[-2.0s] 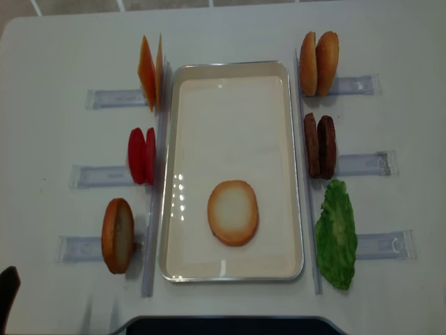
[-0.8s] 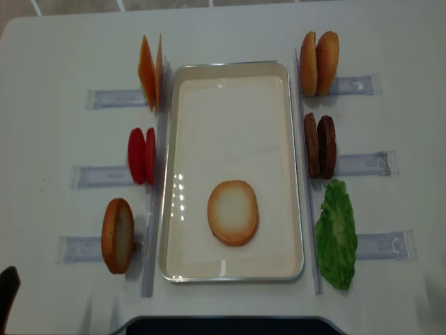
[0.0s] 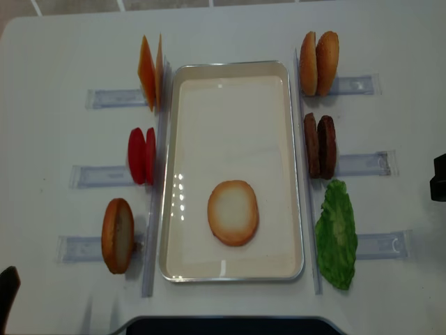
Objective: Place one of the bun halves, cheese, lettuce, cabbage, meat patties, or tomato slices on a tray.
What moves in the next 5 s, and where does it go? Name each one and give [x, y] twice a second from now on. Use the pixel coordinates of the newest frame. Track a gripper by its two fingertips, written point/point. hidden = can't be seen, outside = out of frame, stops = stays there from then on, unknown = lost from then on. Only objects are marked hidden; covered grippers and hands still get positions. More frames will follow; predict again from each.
green lettuce leaf: [337, 228] [337, 228] [337, 228] [337, 228] [337, 228] [336, 228] [331, 223] [304, 202] [252, 180] [214, 208] [208, 208]
right gripper: [436, 198]/[445, 202] [399, 213]/[422, 220] [348, 231]/[371, 241] [327, 224]/[348, 236] [321, 220]/[342, 234] [324, 219]/[339, 228] [325, 214]/[331, 217] [307, 194]/[314, 198] [260, 177]/[266, 179] [224, 199]/[229, 202] [217, 199]/[222, 200]

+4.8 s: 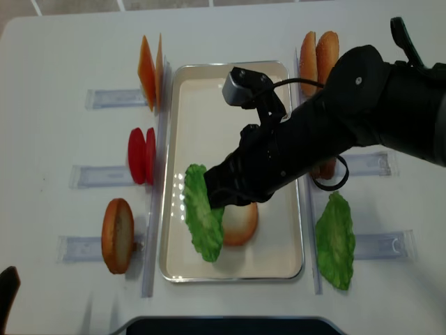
green lettuce leaf: [204, 212] [213, 201] [220, 200] [225, 205] [229, 209] [233, 212] stops
right gripper: [214, 203]/[220, 204] [222, 192]/[227, 193] [230, 189]/[235, 191] [239, 195]/[244, 196] [239, 201]/[251, 199] [234, 205]/[257, 200] [269, 173]/[294, 172] [350, 157]/[374, 154] [405, 168]/[420, 165] [440, 181]/[445, 179] outside

